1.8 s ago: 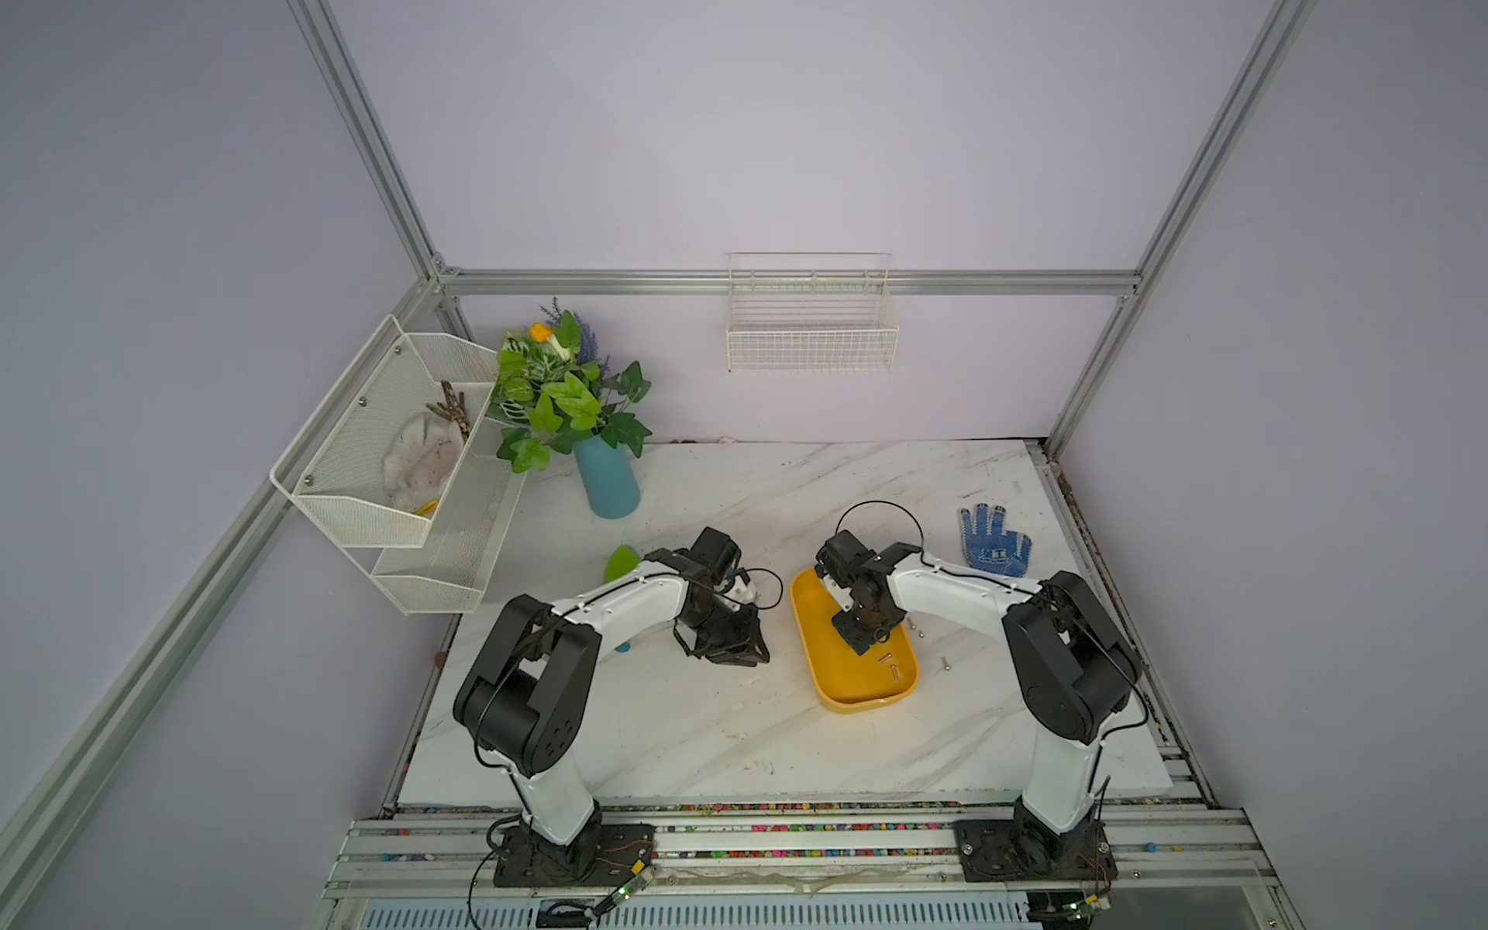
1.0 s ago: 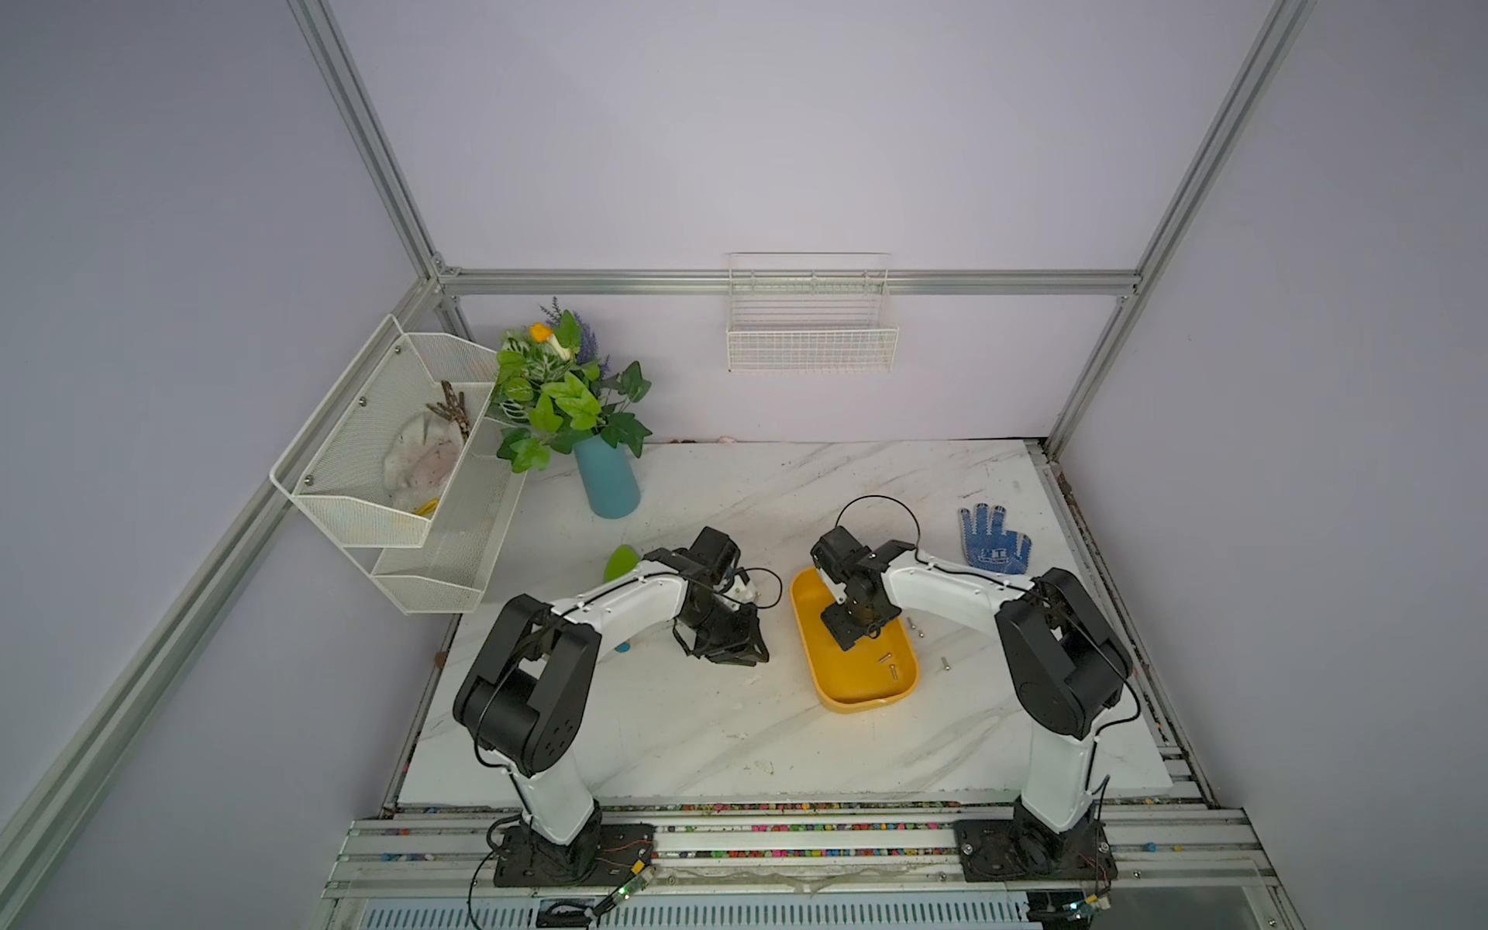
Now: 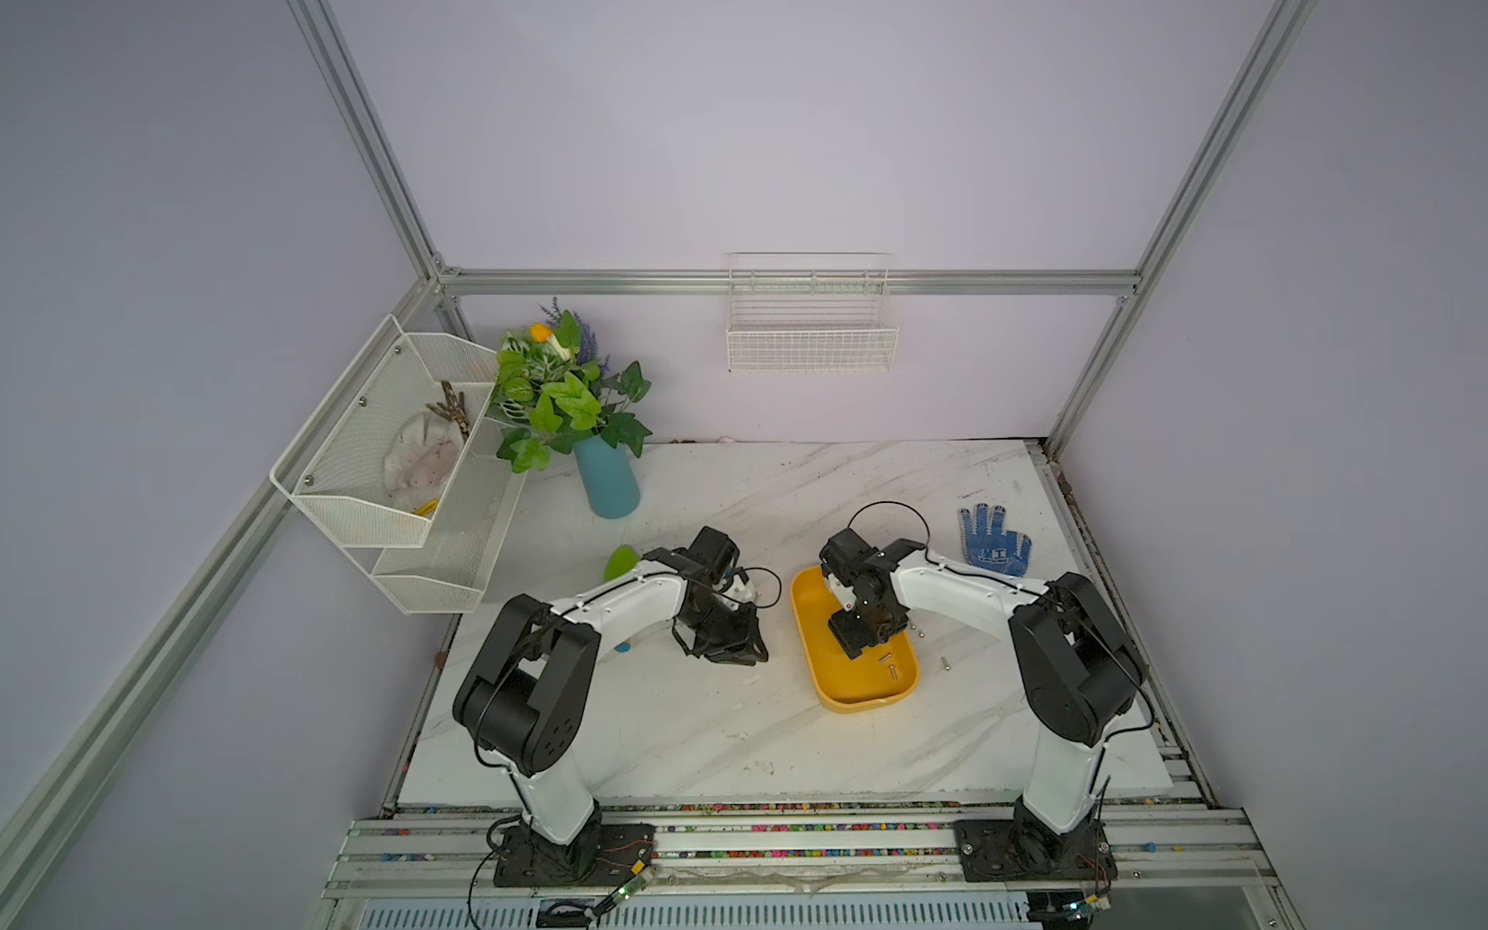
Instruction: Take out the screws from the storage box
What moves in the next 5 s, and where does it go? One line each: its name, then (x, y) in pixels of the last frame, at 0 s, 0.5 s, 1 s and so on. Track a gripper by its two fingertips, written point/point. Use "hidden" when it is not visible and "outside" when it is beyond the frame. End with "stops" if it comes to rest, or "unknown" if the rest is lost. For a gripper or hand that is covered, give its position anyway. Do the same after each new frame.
robot's right gripper: (846, 649)/(875, 632) (852, 642)/(880, 626) (854, 643)/(886, 631) (848, 640)/(878, 632) (845, 637)/(873, 628) (828, 618)/(854, 609) (827, 628)/(852, 613) (834, 631)/(857, 611) (845, 629)/(860, 608) (847, 625)/(856, 611) (846, 625)/(851, 617)

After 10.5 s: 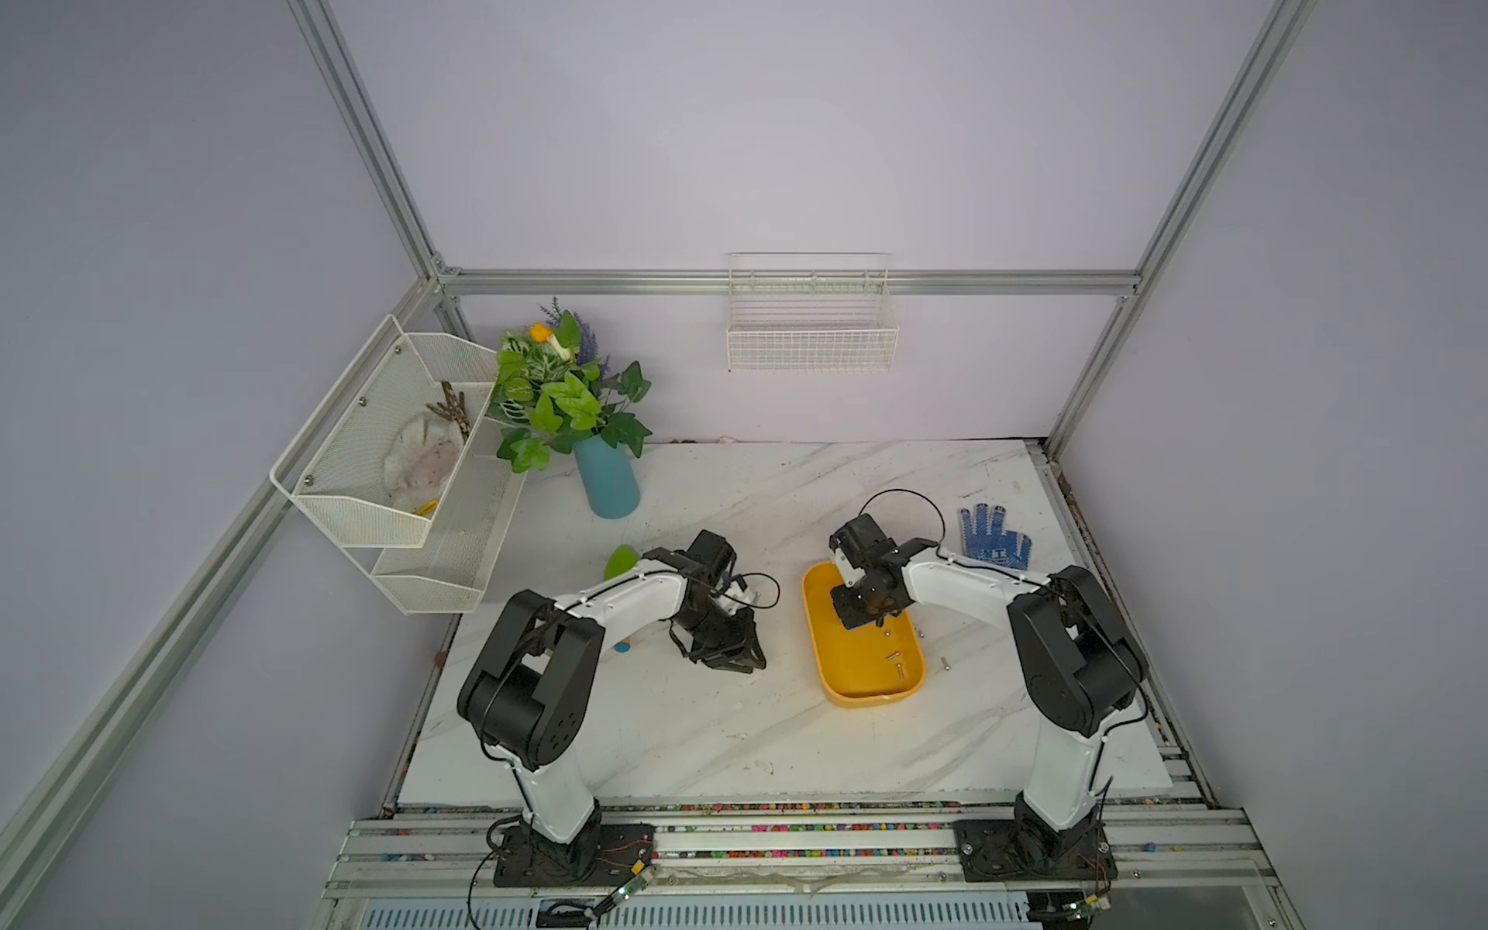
robot's left gripper: (753, 670)/(764, 666) (753, 670)/(764, 666) (756, 661)/(768, 657) (756, 661)/(768, 658) (756, 661)/(767, 658) (755, 662)/(767, 658) (758, 654)/(770, 651) (764, 640)/(776, 636) (756, 619)/(768, 615) stops
robot's right gripper: (847, 613)/(850, 612) (862, 596)/(864, 595) (927, 593)/(931, 592) (926, 617)/(929, 617) (926, 620)/(929, 620) (923, 614)/(935, 613) (899, 591)/(914, 590) (866, 634)/(889, 629) (857, 640)/(896, 632) (851, 643)/(900, 632) (843, 638)/(892, 628)

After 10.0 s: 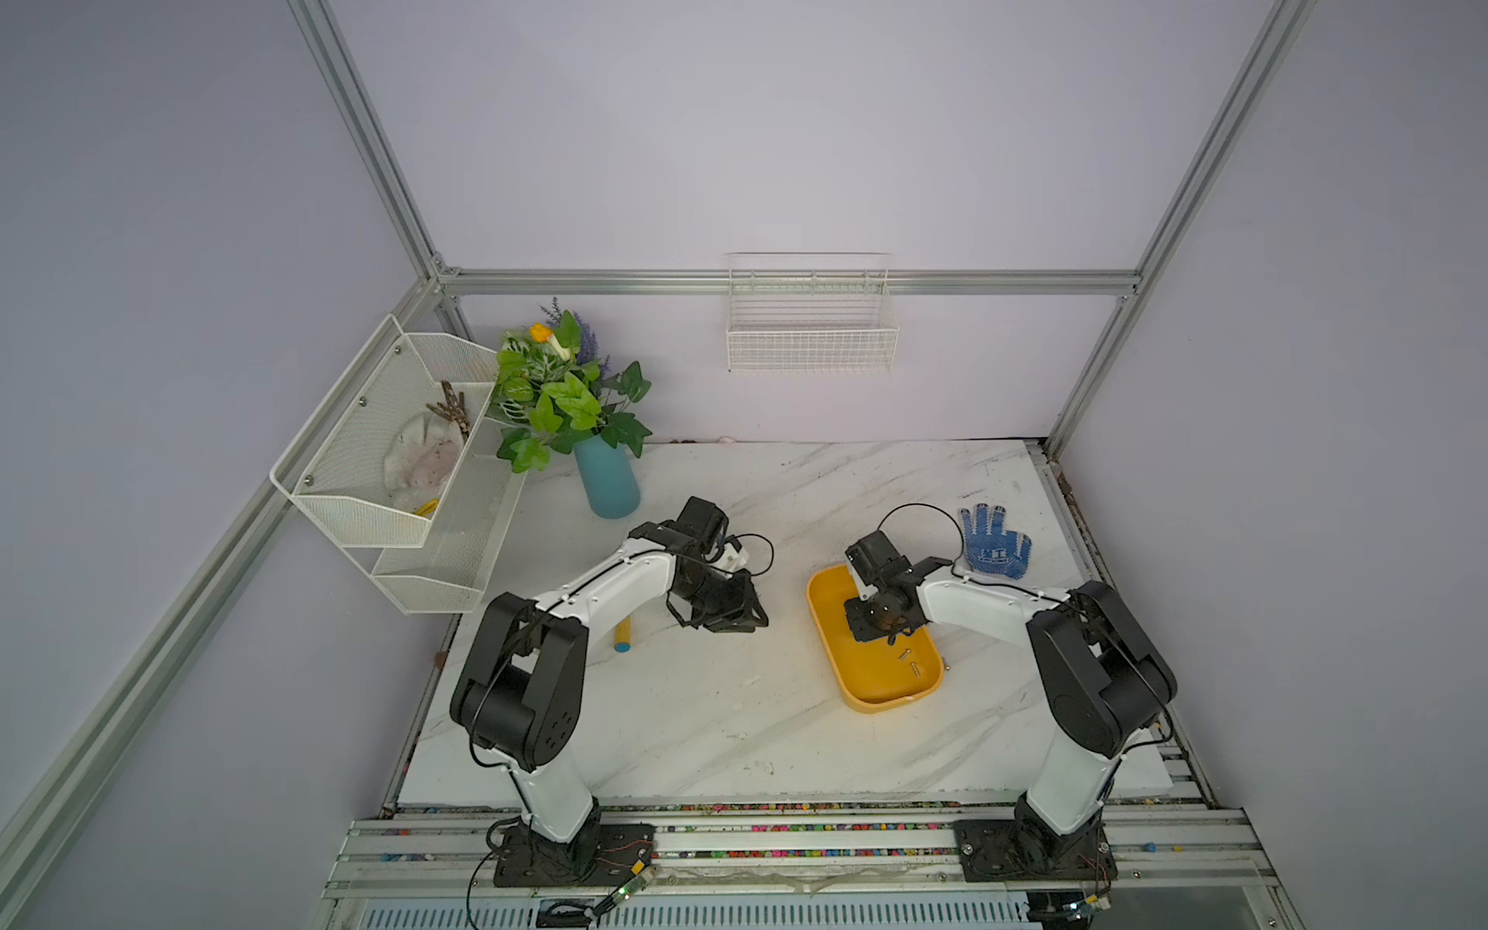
robot's left gripper: (755, 628)/(767, 624) (755, 628)/(767, 624) (754, 629)/(767, 624) (754, 629)/(767, 624) (754, 628)/(767, 624) (754, 628)/(767, 624) (754, 628)/(767, 624) (755, 626)/(767, 622) (776, 572)/(793, 565) (802, 557)/(817, 548) (819, 574)/(828, 569)
robot's right gripper: (861, 626)/(871, 623) (860, 624)/(869, 621) (861, 622)/(868, 621) (872, 625)/(878, 624) (918, 582)/(925, 582) (931, 621)/(938, 621) (927, 621)/(938, 621) (932, 613)/(945, 613) (871, 619)/(887, 618) (851, 622)/(867, 622) (835, 610)/(852, 610)

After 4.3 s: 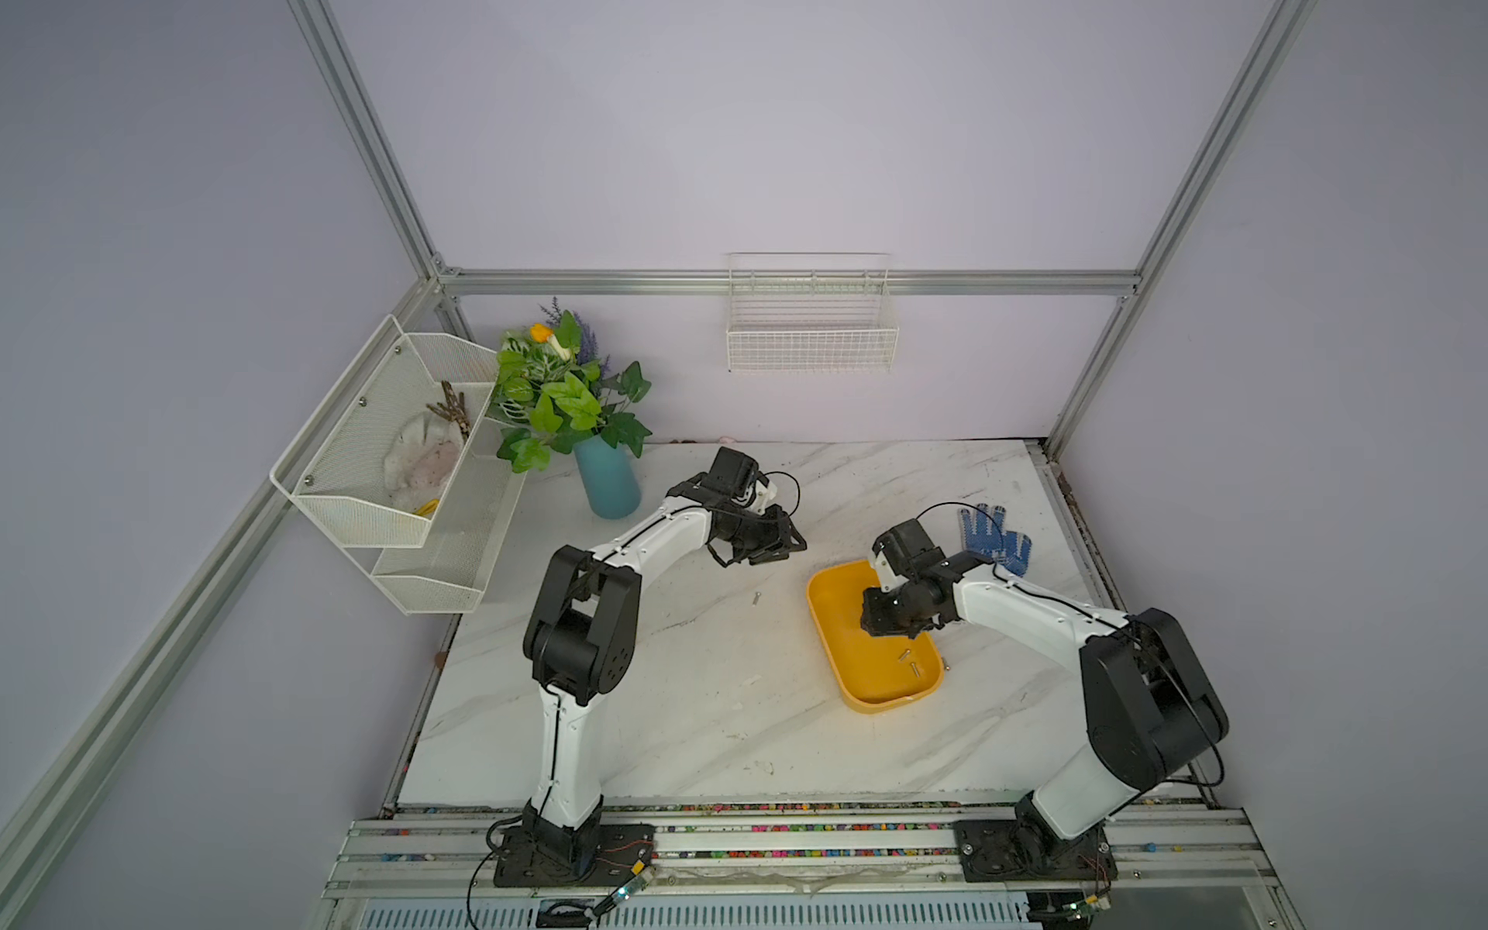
robot's left gripper: (790, 554)/(806, 546) (821, 567)/(832, 561) (801, 615)/(810, 610) (780, 641)/(789, 636) (772, 645)/(782, 640) (783, 587)/(795, 581) (784, 586)/(805, 585) (779, 601)/(794, 601) (778, 604)/(785, 604) (766, 630)/(773, 629) (767, 627)/(774, 626)
robot's right gripper: (861, 624)/(878, 624) (842, 612)/(859, 613) (811, 622)/(829, 620) (779, 632)/(795, 626) (830, 656)/(849, 650) (860, 645)/(881, 639) (855, 632)/(878, 627) (858, 632)/(881, 628) (865, 642)/(888, 638) (873, 657)/(897, 652) (880, 675)/(906, 670)

